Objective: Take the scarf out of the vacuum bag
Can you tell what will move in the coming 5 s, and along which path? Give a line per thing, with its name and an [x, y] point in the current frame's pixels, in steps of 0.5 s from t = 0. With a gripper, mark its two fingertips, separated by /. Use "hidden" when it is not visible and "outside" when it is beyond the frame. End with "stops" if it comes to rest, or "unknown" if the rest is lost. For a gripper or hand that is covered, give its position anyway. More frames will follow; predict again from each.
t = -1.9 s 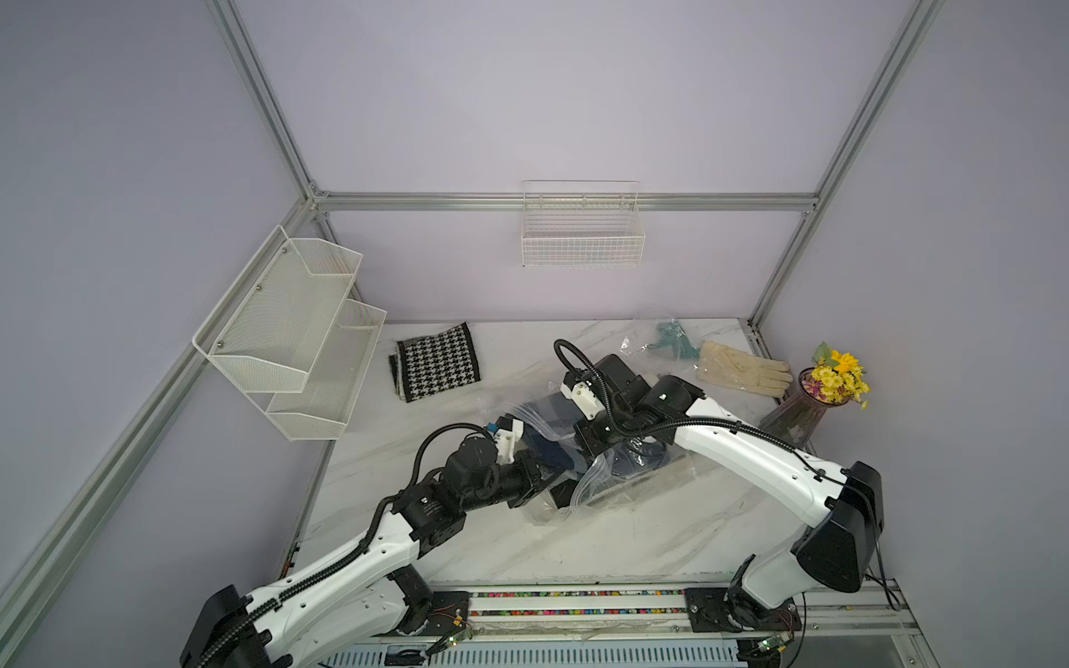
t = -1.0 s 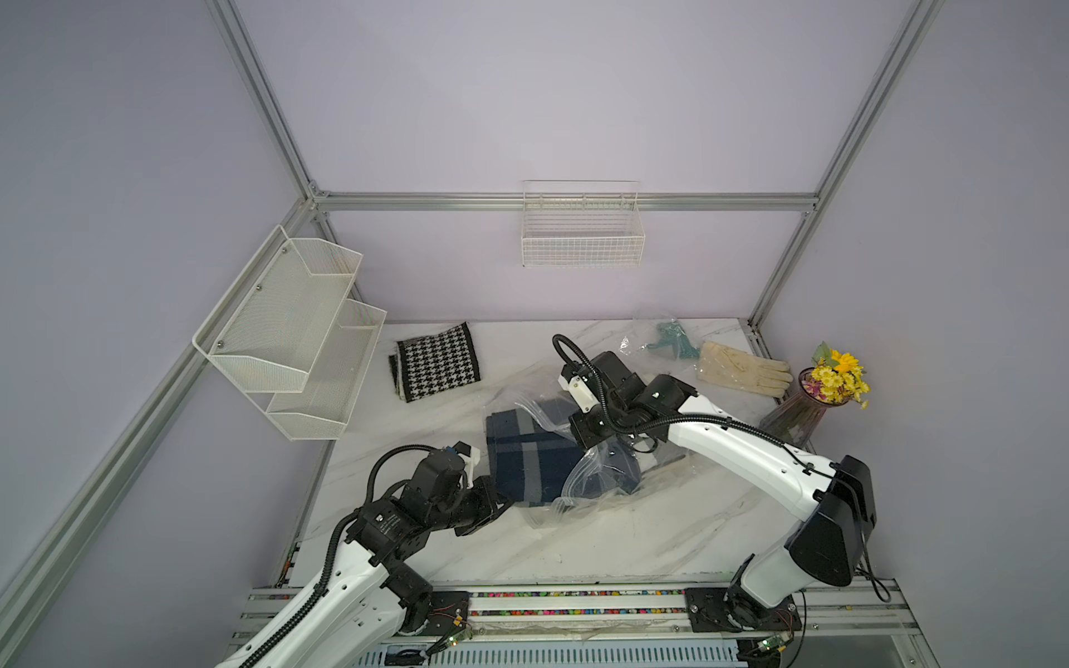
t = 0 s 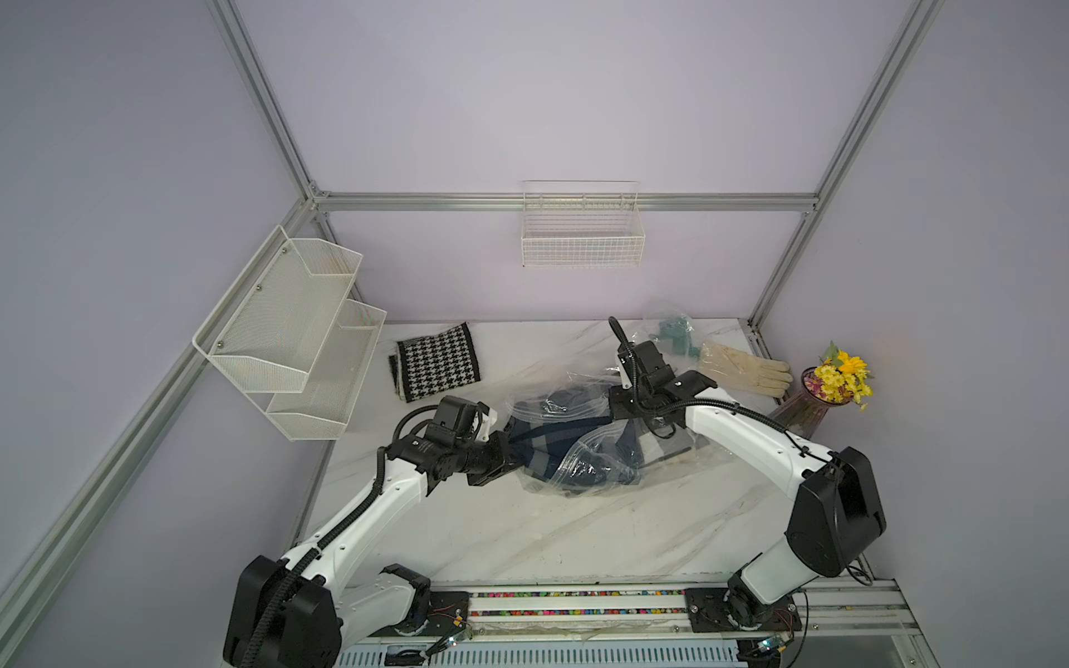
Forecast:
navy plaid scarf: [580, 439] [576, 434] [563, 436] [524, 444] [503, 449] [452, 451] [438, 428] [453, 406] [453, 392] [443, 384] [439, 371]
robot's left gripper: [522, 462]/[523, 462] [527, 446]/[528, 445] [490, 450]/[491, 450] [444, 451]/[445, 451] [422, 423]/[424, 423] [401, 397]/[403, 398] [411, 368]/[412, 369] [424, 351]/[425, 351] [429, 338]/[430, 338] [414, 330]/[416, 330] [414, 316]/[415, 316]

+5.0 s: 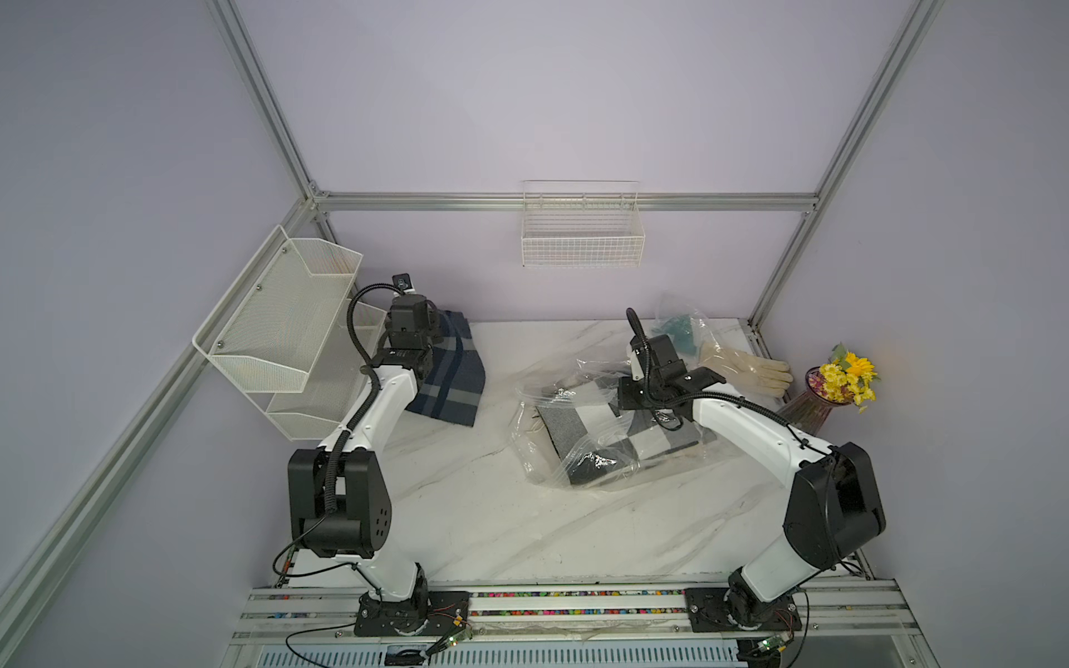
robot's left gripper: [414, 316]/[415, 316] [410, 306]/[412, 305] [388, 305]/[429, 296] [399, 310]/[440, 304] [422, 344]/[460, 333] [460, 387]/[495, 372] [526, 427]/[553, 414] [548, 446]/[571, 431] [555, 456]/[574, 442] [571, 438]/[583, 432] [572, 436]/[585, 431]
robot's right gripper: [624, 394]/[624, 394] [622, 393]/[623, 393] [622, 392]/[622, 392] [622, 392]/[622, 392] [607, 396]/[607, 396] [593, 402]/[593, 402] [587, 403]/[587, 403] [592, 406]/[593, 406] stops

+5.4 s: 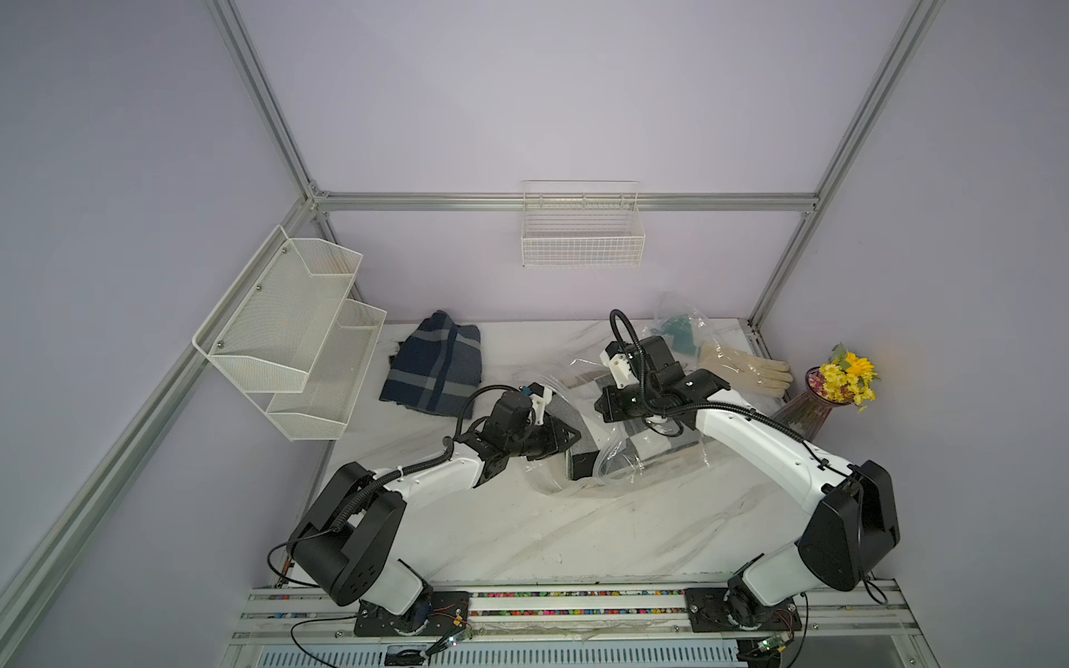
black, grey and white checked scarf: [620, 423] [621, 421] [621, 421] [615, 422] [595, 428] [568, 436] [546, 444] [534, 448] [514, 457] [498, 458] [479, 456]
robot's left gripper: [574, 439]/[581, 436] [582, 429]/[584, 428] [581, 431]/[583, 431] [574, 423]/[576, 422] [553, 428]/[555, 428] [511, 424]/[512, 424] [489, 444]/[491, 444] [474, 450]/[477, 450] [454, 461]/[456, 460] [436, 455]/[439, 455] [422, 433]/[425, 434]

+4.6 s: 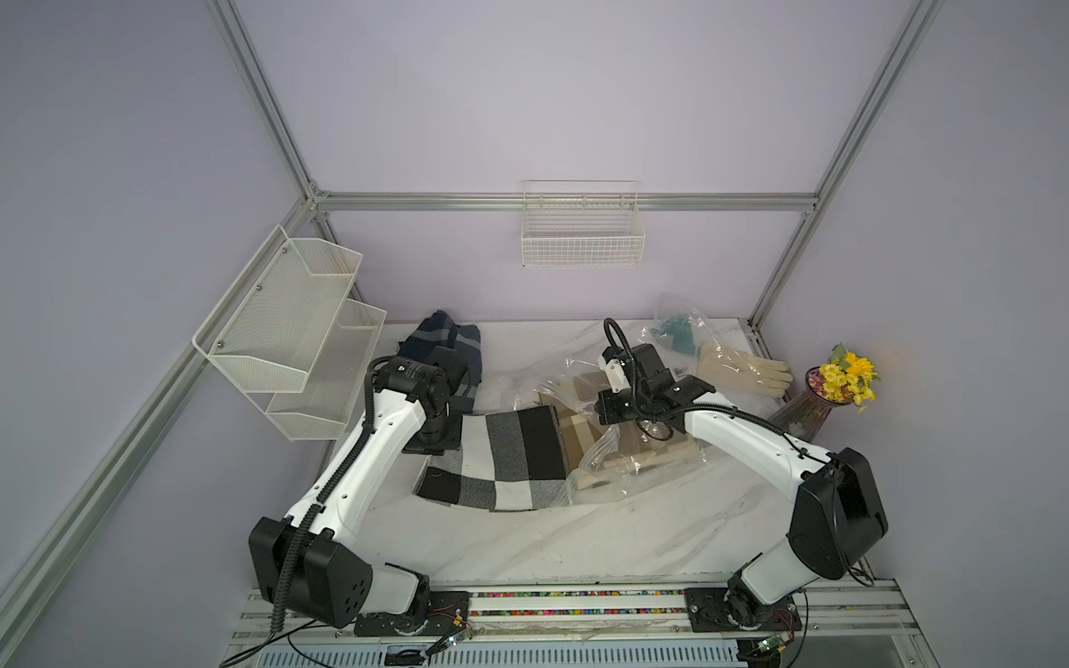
black, grey and white checked scarf: [494, 458] [476, 456] [461, 453] [444, 428] [431, 401] [434, 391] [436, 381] [438, 374] [441, 362] stops
robot's left gripper: [434, 450]/[436, 450] [421, 427]/[423, 428] [416, 403]/[418, 404] [414, 370]/[416, 372] [409, 350]/[410, 351] [412, 340]/[413, 342] [415, 327]/[416, 328] [424, 321]/[425, 323] [427, 303]/[428, 304] [437, 306]/[438, 307] [436, 305]/[437, 306]

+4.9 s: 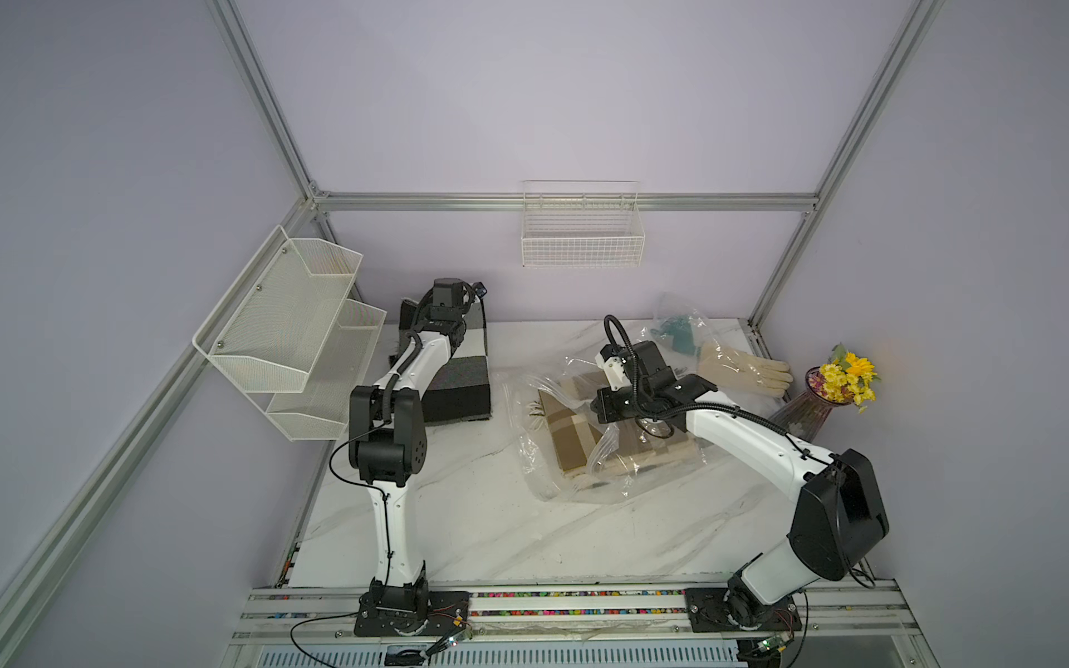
robot's left gripper: [436, 303]/[437, 305] [440, 311]/[441, 313] [444, 320]/[445, 321] [420, 304]/[444, 327] [402, 295]/[428, 312] [395, 269]/[428, 280] [374, 305]/[428, 300] [440, 377]/[484, 369] [513, 441]/[547, 437] [535, 453]/[564, 445] [555, 452]/[573, 445]

